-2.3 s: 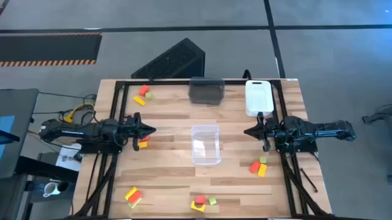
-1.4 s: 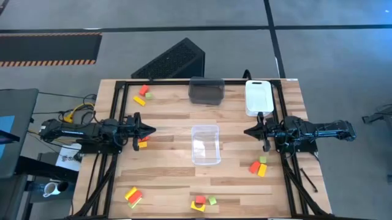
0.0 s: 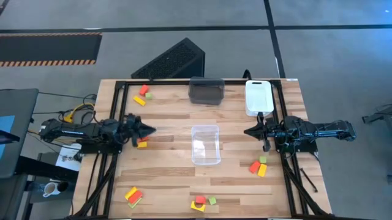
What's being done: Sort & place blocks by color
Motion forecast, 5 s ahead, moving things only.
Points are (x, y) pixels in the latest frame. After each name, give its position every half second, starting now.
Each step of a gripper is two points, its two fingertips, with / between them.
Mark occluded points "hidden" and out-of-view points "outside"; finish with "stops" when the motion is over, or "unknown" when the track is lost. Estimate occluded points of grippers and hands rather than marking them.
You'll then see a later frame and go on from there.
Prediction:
red rectangular block: (142, 137) (142, 137) (142, 137) (142, 137) (142, 137) (142, 137) (142, 137) (142, 138) (148, 135) (167, 128) (193, 129)
robot's left gripper: (156, 129)/(156, 129) (153, 119)/(153, 119) (161, 112)/(162, 112) (155, 111)/(158, 118) (145, 123)/(151, 133) (142, 131)/(147, 141) (146, 132)/(150, 142) (143, 138)/(145, 143) (151, 136)/(153, 139) (171, 121)/(173, 124) (197, 127)/(199, 130)
robot's right gripper: (244, 132)/(244, 131) (245, 125)/(245, 124) (249, 109)/(249, 108) (233, 112)/(233, 108) (217, 124)/(219, 113) (212, 129)/(214, 116) (212, 130)/(214, 117) (212, 129)/(214, 117) (212, 130)/(214, 117) (217, 128)/(219, 116) (231, 122)/(233, 110)

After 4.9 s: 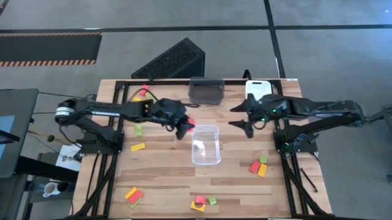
red rectangular block: (190, 125) (206, 146) (204, 151) (203, 155) (202, 159) stops
robot's left gripper: (193, 123)/(194, 126) (208, 142)/(210, 145) (209, 144)/(210, 148) (208, 144)/(210, 152) (180, 147)/(181, 156) (157, 163)/(158, 172) (165, 164)/(167, 172) (175, 153)/(178, 162) (177, 151)/(180, 159) stops
robot's right gripper: (228, 123)/(230, 111) (236, 122)/(237, 109) (237, 125)/(237, 112) (237, 126)/(237, 113) (230, 135)/(230, 124) (216, 159)/(216, 148) (249, 177)/(258, 169) (258, 161)/(269, 158) (259, 160)/(268, 158) (260, 160)/(264, 159) (255, 140)/(259, 139)

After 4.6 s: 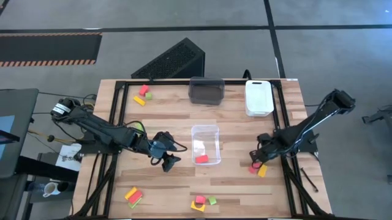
robot's left gripper: (177, 150)/(181, 159) (182, 146)/(185, 156) (177, 108)/(183, 114) (158, 100)/(165, 106) (154, 101)/(162, 107) (152, 94)/(160, 100) (141, 94)/(150, 98) (136, 113)/(145, 117) (135, 125)/(144, 127) (135, 130)/(144, 132) (137, 141)/(143, 148)
robot's right gripper: (259, 159)/(263, 157) (254, 133)/(259, 132) (258, 102)/(263, 101) (256, 97)/(261, 97) (254, 98)/(262, 96) (246, 95)/(254, 94) (237, 111)/(244, 107) (229, 119)/(235, 114) (227, 124)/(233, 118) stops

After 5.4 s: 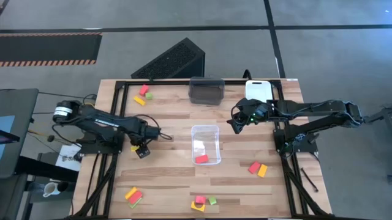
yellow rectangular block: (138, 147) (138, 147) (148, 145) (184, 111) (198, 84) (206, 82) (203, 94) stops
robot's left gripper: (137, 143)/(141, 151) (140, 145)/(142, 149) (152, 146)/(153, 149) (184, 108)/(185, 111) (199, 83)/(200, 85) (206, 82)/(207, 84) (203, 83)/(207, 87) (189, 80)/(193, 85) (155, 79)/(162, 84) (140, 81)/(151, 84) (140, 86)/(149, 90)

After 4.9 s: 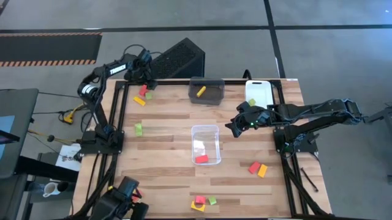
red rectangular block: (143, 90) (143, 90) (152, 89) (161, 88) (171, 92) (188, 118) (203, 139) (206, 143) (205, 147) stops
robot's left gripper: (140, 86)/(149, 90) (141, 86)/(150, 90) (142, 91)/(147, 93) (146, 84)/(149, 85) (173, 92)/(176, 95) (201, 119)/(202, 123) (203, 140)/(203, 144) (204, 139)/(205, 145) (197, 125)/(199, 134) (170, 144)/(171, 152) (144, 175)/(143, 185)
robot's right gripper: (225, 126)/(230, 121) (225, 127)/(230, 123) (225, 130)/(230, 126) (225, 130)/(230, 125) (225, 124)/(231, 119) (224, 123)/(230, 118) (224, 123)/(230, 117) (225, 123)/(230, 117) (225, 123)/(230, 117) (225, 124)/(230, 117) (221, 136)/(225, 130)

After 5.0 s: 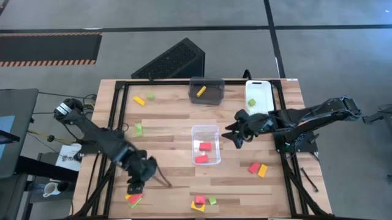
yellow rectangular block: (130, 193) (130, 193) (130, 193) (130, 193) (130, 193) (130, 193) (130, 193) (130, 193) hidden hidden (135, 165)
robot's left gripper: (144, 175)/(143, 185) (130, 188)/(124, 199) (134, 188)/(126, 199) (137, 190)/(126, 201) (136, 187)/(126, 198) (137, 190)/(126, 201) (135, 186)/(127, 199) (136, 188)/(128, 201) (136, 190)/(129, 201) (134, 176)/(128, 186) (152, 153)/(151, 165)
robot's right gripper: (221, 136)/(225, 130) (208, 168)/(210, 161) (201, 183)/(204, 176) (202, 188)/(204, 181) (203, 190)/(205, 182) (202, 189)/(204, 182) stops

